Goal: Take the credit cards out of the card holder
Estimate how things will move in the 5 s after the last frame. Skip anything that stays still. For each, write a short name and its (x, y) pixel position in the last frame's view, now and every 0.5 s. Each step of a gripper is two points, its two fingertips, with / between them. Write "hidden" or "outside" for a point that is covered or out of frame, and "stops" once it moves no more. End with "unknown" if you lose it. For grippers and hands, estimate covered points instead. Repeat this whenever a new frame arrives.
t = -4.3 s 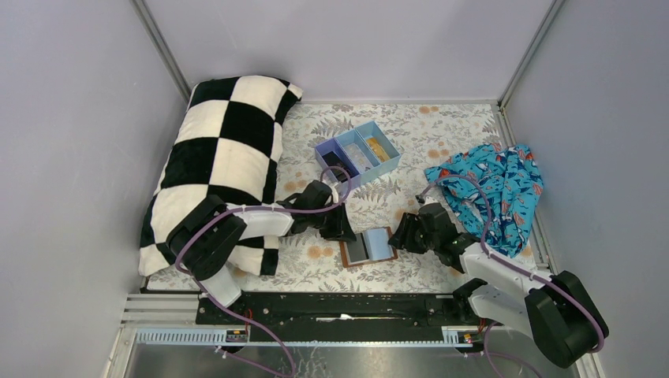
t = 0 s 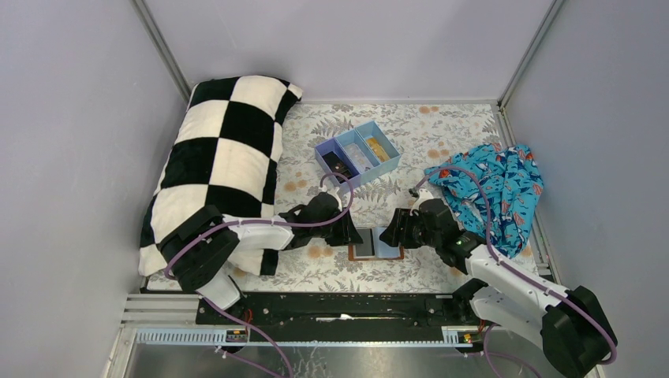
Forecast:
brown card holder: (376, 243) (376, 243) (377, 243) (379, 243) (380, 243) (382, 243) (384, 242) (385, 242) (387, 242) stops
black credit card: (364, 242) (364, 242) (365, 242) (367, 242) (369, 242) (371, 242) (373, 241) (375, 241) (377, 241) stops
robot's left gripper: (357, 242)/(362, 241) (356, 242)/(361, 241) (356, 243)/(362, 242) (360, 243)/(366, 242) (366, 243)/(371, 243) (371, 244)/(375, 243) (375, 245)/(379, 244) (366, 241)/(371, 241) (365, 242)/(370, 241) (369, 241)/(373, 241) (373, 241)/(377, 241)

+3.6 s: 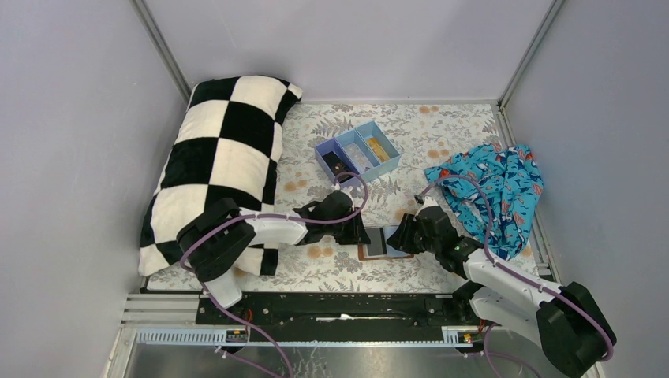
robot's left gripper: (365, 242)/(370, 242) (366, 240)/(371, 240) (370, 241)/(374, 241) (373, 241)/(378, 241) (377, 241)/(381, 241) (379, 241)/(383, 241) (369, 231)/(373, 230) stops

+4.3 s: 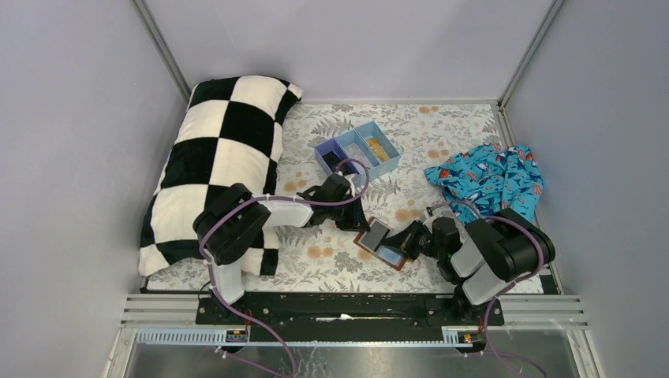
black credit card: (375, 235) (381, 238) (387, 242) (392, 245) (398, 245) (387, 234) (369, 225) (366, 220) (364, 216) (359, 201) (343, 175)
robot's left gripper: (366, 230)/(369, 230) (368, 230)/(371, 229) (368, 230)/(372, 229) (368, 230)/(372, 229) (354, 230)/(360, 230) (352, 231)/(363, 231) (352, 233)/(359, 229) (361, 226)/(362, 224) (362, 224)/(362, 224) (357, 191)/(357, 191) (335, 158)/(335, 158)
robot's right gripper: (382, 242)/(382, 242) (389, 244)/(389, 244) (394, 247)/(394, 247) (399, 252)/(399, 252) (405, 251)/(405, 251) (394, 239)/(394, 239) (377, 228)/(377, 228) (372, 231)/(372, 231) (369, 226)/(371, 230) (383, 209)/(394, 216) (400, 217)/(418, 225)

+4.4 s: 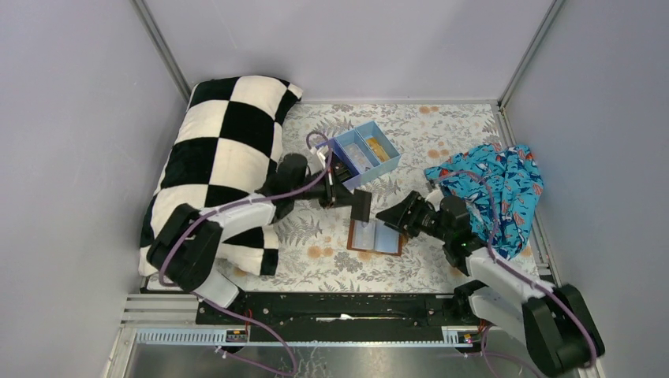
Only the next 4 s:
black credit card: (361, 205) (345, 179) (339, 168) (340, 169) (331, 173) (321, 174) (319, 174) stops
blue compartment tray: (358, 157) (358, 157) (358, 157) (358, 157) (348, 160) (338, 162) stops
robot's left gripper: (360, 202)/(360, 202) (338, 157)/(338, 157) (330, 159)/(330, 159) (328, 162)/(328, 162) (316, 168)/(316, 168) (306, 170)/(306, 170) (310, 170)/(316, 168) (310, 136)/(324, 131) (297, 169)/(312, 167)
robot's right gripper: (377, 214)/(385, 221) (399, 215)/(417, 223) (401, 220)/(420, 229) (401, 223)/(419, 232) (397, 226)/(416, 235) (395, 227)/(413, 235) (394, 227)/(412, 235) (393, 227)/(413, 235) (407, 201)/(433, 206)

